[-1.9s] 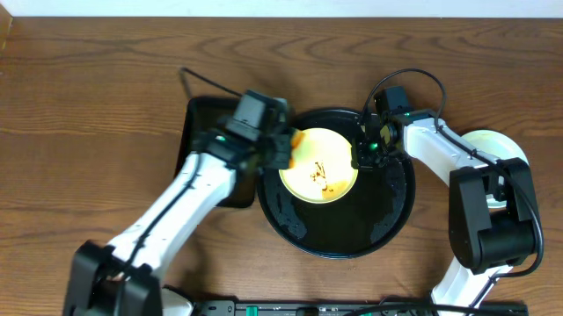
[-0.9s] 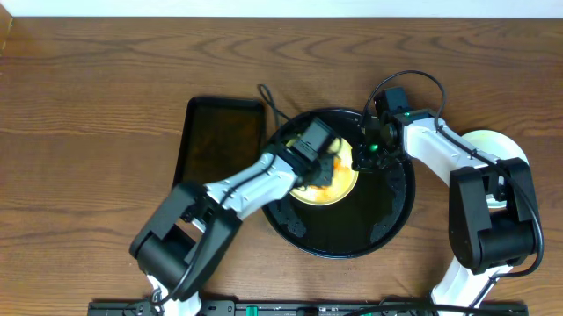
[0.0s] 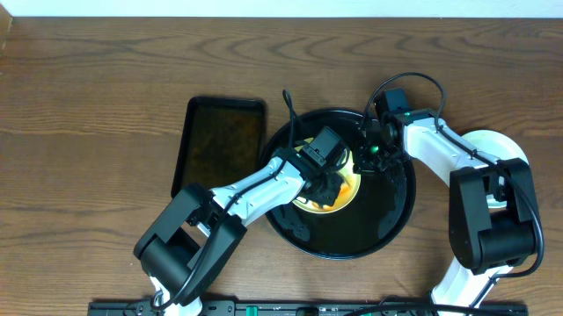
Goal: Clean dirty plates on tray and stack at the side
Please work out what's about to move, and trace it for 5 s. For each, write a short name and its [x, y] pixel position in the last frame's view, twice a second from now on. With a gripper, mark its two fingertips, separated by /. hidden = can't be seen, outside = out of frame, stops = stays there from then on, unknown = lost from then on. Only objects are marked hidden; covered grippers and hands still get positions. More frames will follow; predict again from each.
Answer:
yellow plate: [322, 175] [318, 172] [319, 177] [328, 173] [338, 169] [347, 164] [352, 158] [357, 151] [362, 145] [362, 119] [374, 111]
green and orange sponge: [332, 192] [296, 160] [301, 179] [276, 169] [250, 159] [225, 148] stops
robot's left gripper: [325, 190]/[326, 190] [285, 161]/[287, 161] [296, 180]/[297, 181] [247, 151]/[248, 151] [221, 150]/[222, 149] stops
robot's right gripper: [356, 171]/[356, 171] [355, 172]/[355, 172] [353, 172]/[355, 172] [351, 164]/[355, 164] [350, 165]/[350, 165] [386, 154]/[386, 154] [397, 160]/[397, 160] [397, 151]/[397, 151] [396, 128]/[396, 128] [387, 114]/[387, 114] [396, 111]/[396, 111]

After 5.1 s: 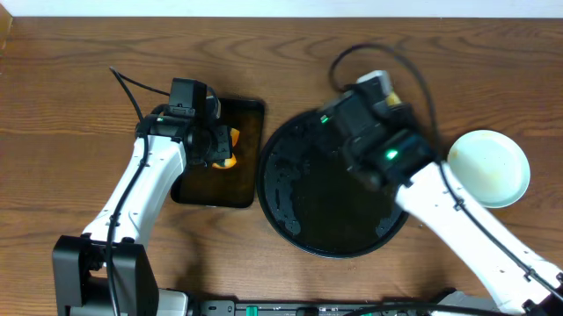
yellow plate: [376, 111] [444, 127] [463, 145] [482, 162] [489, 169] stops
green and orange sponge: [226, 148] [226, 148] [225, 147] [223, 146] [225, 150] [228, 158] [232, 166] [235, 166] [235, 164] stops
robot's left gripper: [221, 150]/[222, 150] [221, 150]/[222, 150] [221, 150]/[222, 150] [218, 149]/[219, 149] [230, 158]/[232, 158] [225, 162]/[226, 162] [224, 165]/[225, 165] [231, 166]/[234, 166] [207, 144]/[228, 142] [199, 127]/[229, 128] [190, 166]/[224, 165]
robot's right gripper: [406, 111]/[406, 111] [497, 126]/[497, 126] [539, 155]/[539, 155] [483, 145]/[505, 156] [432, 141]/[451, 148] [431, 143]/[449, 148] [431, 144]/[448, 149] [431, 144]/[448, 149] [431, 142]/[448, 147] [427, 124]/[451, 128] [409, 145]/[452, 148]

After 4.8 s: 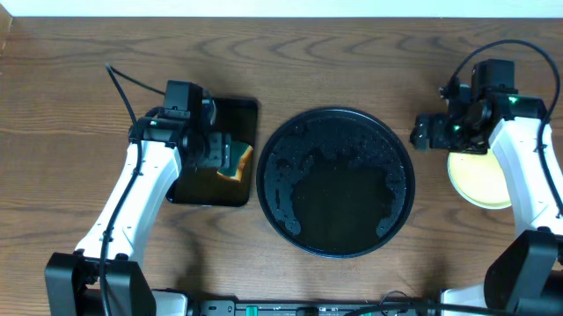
robot's left gripper: [193, 156]/[226, 156] [183, 167]/[218, 166] [166, 184]/[205, 182] [166, 184]/[205, 182] [166, 184]/[205, 182] [166, 184]/[205, 183] [166, 184]/[205, 183] [166, 184]/[205, 183] [166, 184]/[205, 183] [163, 190]/[202, 188] [158, 206]/[195, 201]
robot's right gripper: [412, 140]/[453, 144] [413, 142]/[459, 144] [426, 182]/[478, 183] [423, 204]/[474, 206] [427, 205]/[479, 207] [425, 183]/[480, 178] [408, 179]/[458, 173] [405, 183]/[454, 176] stops

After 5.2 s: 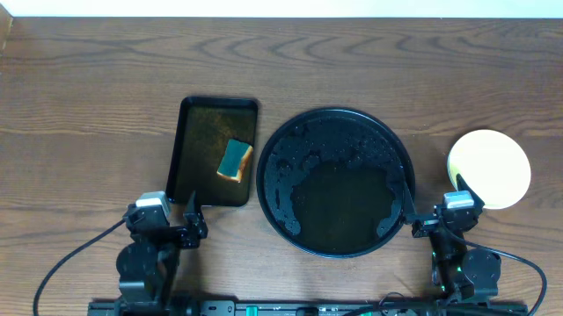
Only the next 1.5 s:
robot's left gripper: [157, 196]/[193, 192] [156, 182]/[191, 178] stops

